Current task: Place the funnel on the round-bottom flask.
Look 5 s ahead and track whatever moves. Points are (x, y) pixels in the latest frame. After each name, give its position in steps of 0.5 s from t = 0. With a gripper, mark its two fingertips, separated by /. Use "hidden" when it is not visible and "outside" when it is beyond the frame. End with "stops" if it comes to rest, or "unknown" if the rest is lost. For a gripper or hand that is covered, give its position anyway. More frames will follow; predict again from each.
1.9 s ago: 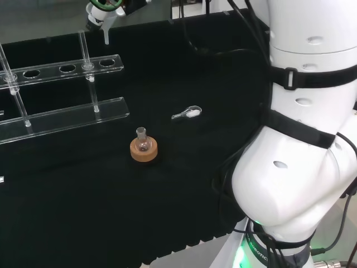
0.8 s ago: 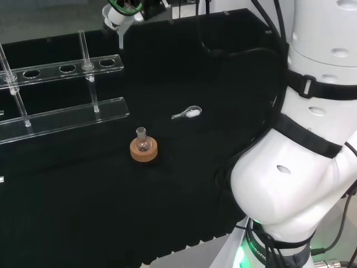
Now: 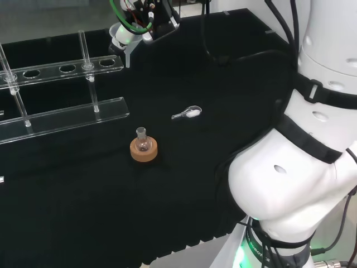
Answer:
translucent plastic funnel: (126, 41) (132, 58) (142, 80) (144, 90) (139, 96) (136, 98) (137, 100) (135, 100) (134, 102) (136, 105) (139, 108)
robot gripper: (112, 52)/(130, 38) (118, 68)/(136, 54) (128, 90)/(146, 77) (130, 100)/(148, 86) (125, 105)/(143, 92) (122, 107)/(140, 93) (123, 109)/(141, 96) (120, 109)/(138, 96) (119, 111)/(137, 97) (121, 113)/(139, 100) (124, 115)/(142, 102)

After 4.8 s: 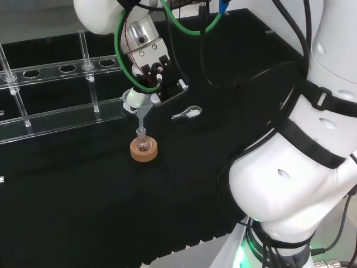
translucent plastic funnel: (139, 107) (139, 108) (139, 110) (139, 115) (140, 119) (139, 123) stops
robot gripper: (124, 115)/(142, 102) (123, 115)/(141, 103) (123, 117)/(141, 104) (124, 122)/(142, 109) (124, 126)/(142, 113) (122, 131)/(140, 118) (123, 133)/(140, 120) (124, 133)/(142, 121) (125, 133)/(142, 120) (123, 132)/(143, 119) (118, 127)/(146, 116)

